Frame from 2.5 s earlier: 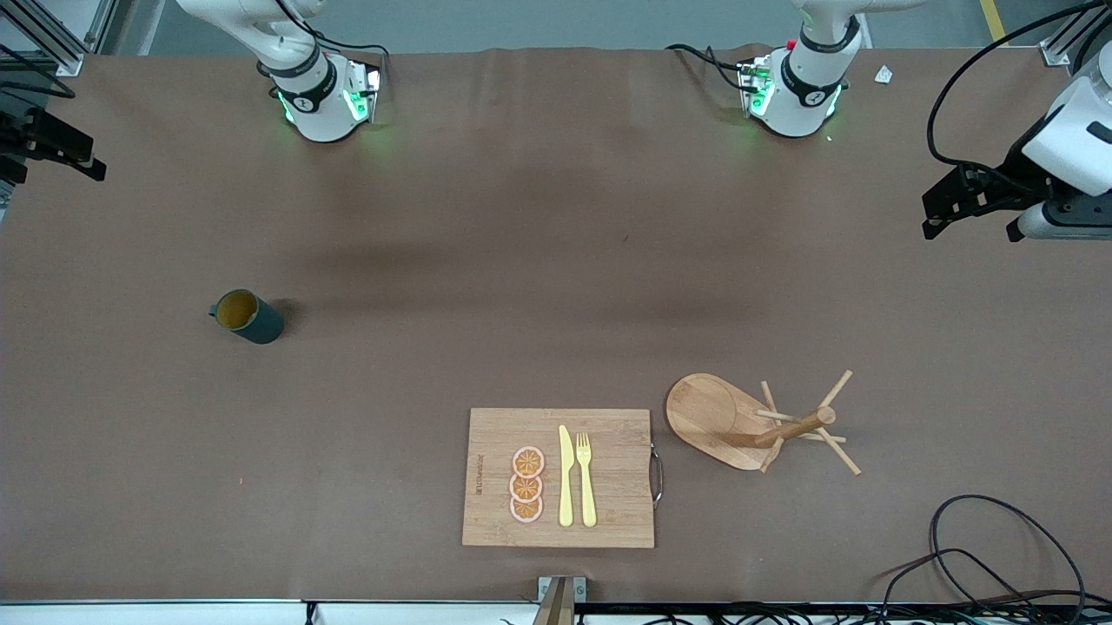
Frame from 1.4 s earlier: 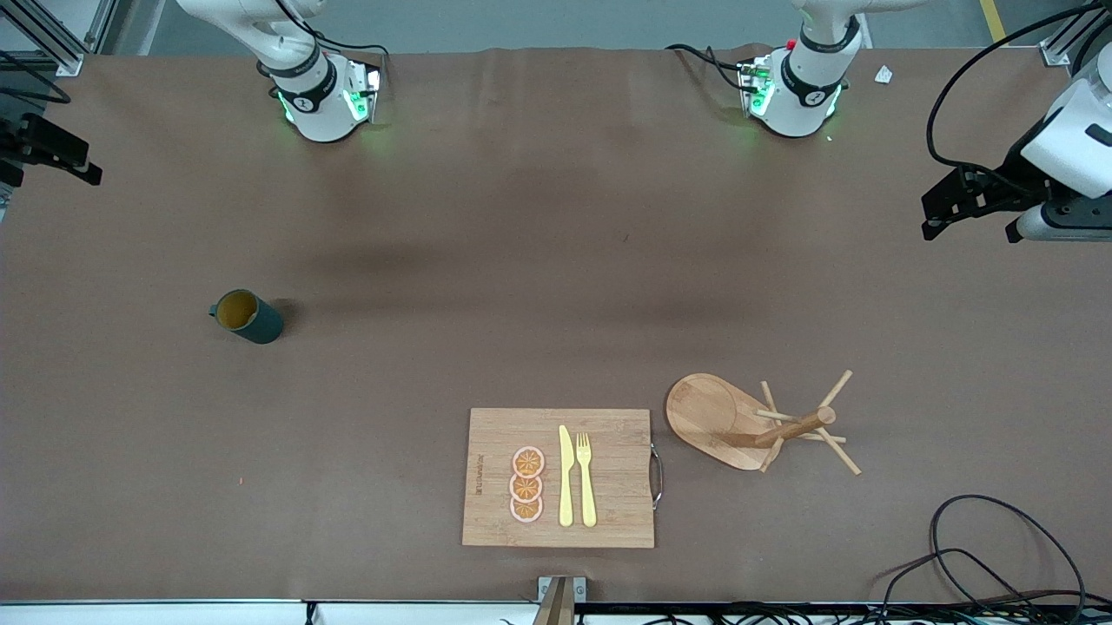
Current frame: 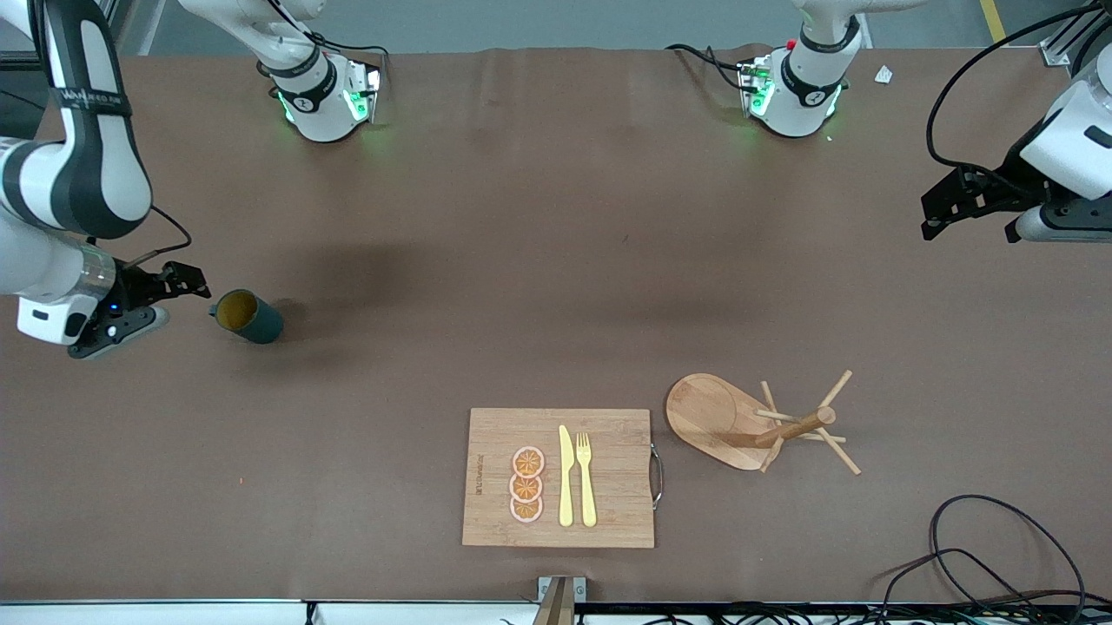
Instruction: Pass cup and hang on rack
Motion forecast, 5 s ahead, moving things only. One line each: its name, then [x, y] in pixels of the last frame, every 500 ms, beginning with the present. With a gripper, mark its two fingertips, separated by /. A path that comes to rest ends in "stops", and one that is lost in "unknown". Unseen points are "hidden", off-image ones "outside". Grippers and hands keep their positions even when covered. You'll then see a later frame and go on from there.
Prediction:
dark teal mug: [247, 316] [249, 316] [253, 317] [275, 311] [392, 297] [496, 285] [527, 288] [558, 291] stops
robot's left gripper: [926, 236]/[1003, 238] [926, 236]/[1003, 238] [926, 236]/[1003, 238] [927, 236]/[1003, 238] [928, 236]/[1004, 238] [929, 236]/[1005, 238] [928, 234]/[1006, 241] [906, 253]/[979, 261] [845, 248]/[910, 232] [790, 236]/[849, 205] [742, 230]/[795, 195]
robot's right gripper: [157, 318]/[205, 293] [201, 337]/[237, 307] [231, 340]/[246, 327] [253, 328]/[255, 326] [374, 307]/[375, 306] [486, 292]/[488, 291] [532, 301]/[534, 300] [548, 302]/[549, 301] [542, 310]/[551, 305] [527, 314]/[565, 294] [413, 301]/[468, 285]

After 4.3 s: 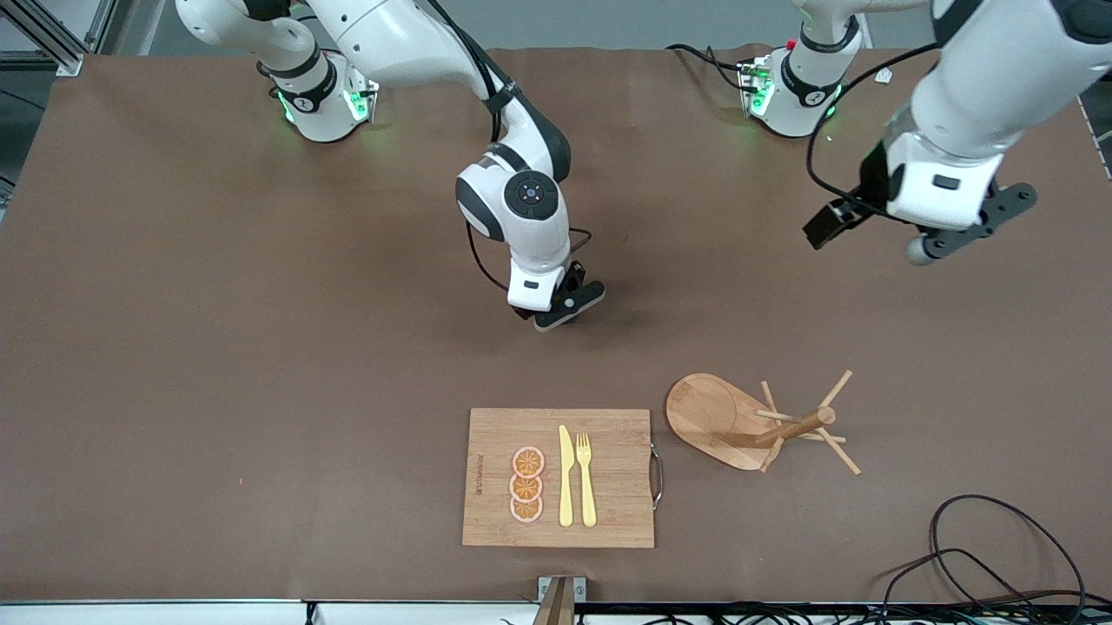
robot's left gripper: [813, 243]/[869, 211] [767, 234]/[826, 205] [697, 235]/[743, 193] [584, 269]/[618, 227] [525, 279]/[557, 246] [519, 297]/[547, 268] [517, 312]/[543, 283] [522, 314]/[547, 284] [508, 298]/[536, 272] [518, 301]/[548, 274] [521, 315]/[549, 288]
robot's right gripper: [538, 316]/[563, 302] [489, 303]/[534, 283] [308, 307]/[368, 301] [173, 282]/[233, 287] [103, 259]/[166, 267] [51, 249]/[115, 261] [62, 239]/[127, 249] [50, 218]/[116, 228] [38, 190]/[106, 200] [33, 177]/[101, 187] [32, 174]/[100, 183]

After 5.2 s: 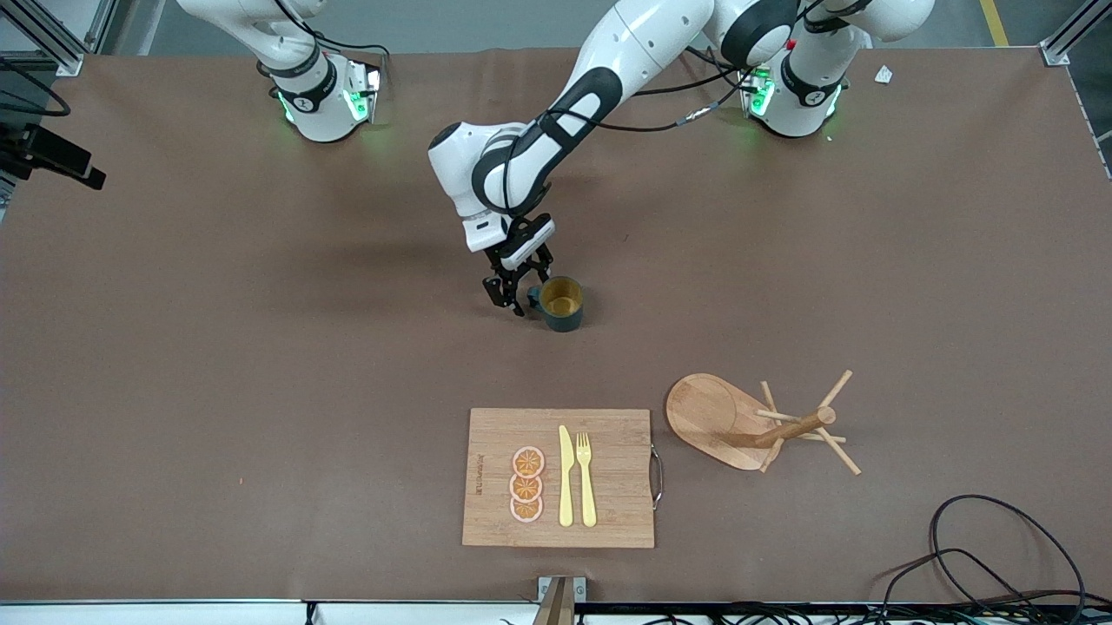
dark teal mug: [559, 304] [561, 307] [566, 313] [574, 324] [594, 347] [647, 381] [705, 387] [723, 391] [750, 393] [765, 397] [759, 424]
robot's left gripper: [521, 313]/[547, 287] [532, 318]/[552, 297] [539, 310]/[545, 303] [538, 318]/[544, 308] [545, 328]/[549, 315] [617, 368]/[619, 354] [695, 369]/[697, 356] [708, 369]/[709, 358] [742, 369]/[742, 359] [765, 367]/[764, 357] [766, 375]/[765, 350]

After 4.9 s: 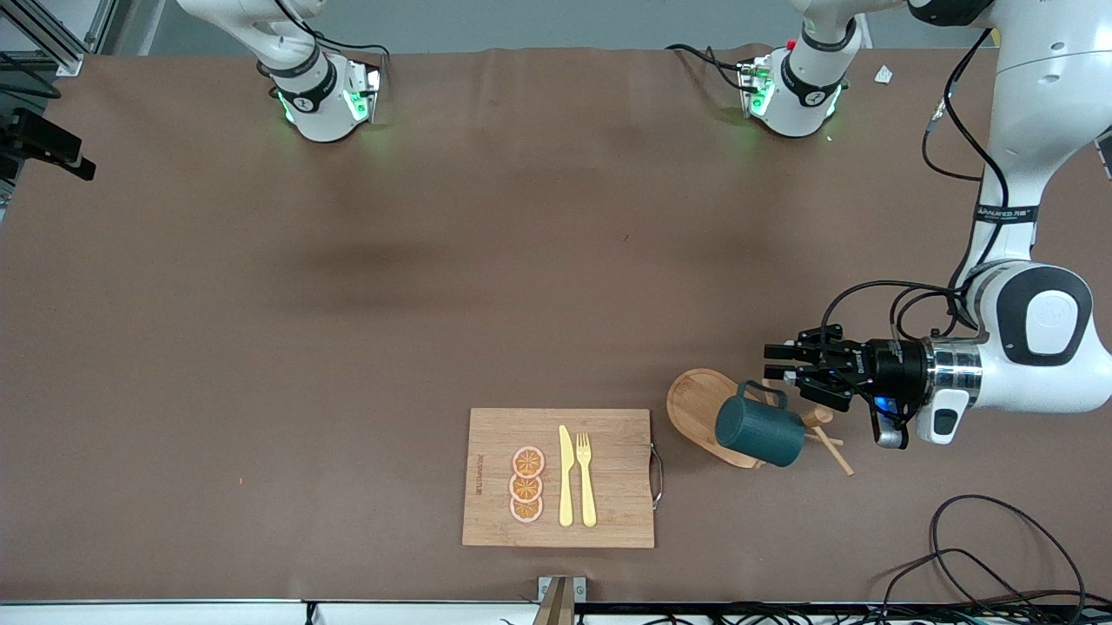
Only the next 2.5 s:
robot's left gripper: [764, 371]/[764, 353] [794, 384]/[795, 345] [867, 334]/[902, 306] [890, 294]/[956, 282] [868, 248]/[940, 240] [891, 224]/[968, 220]

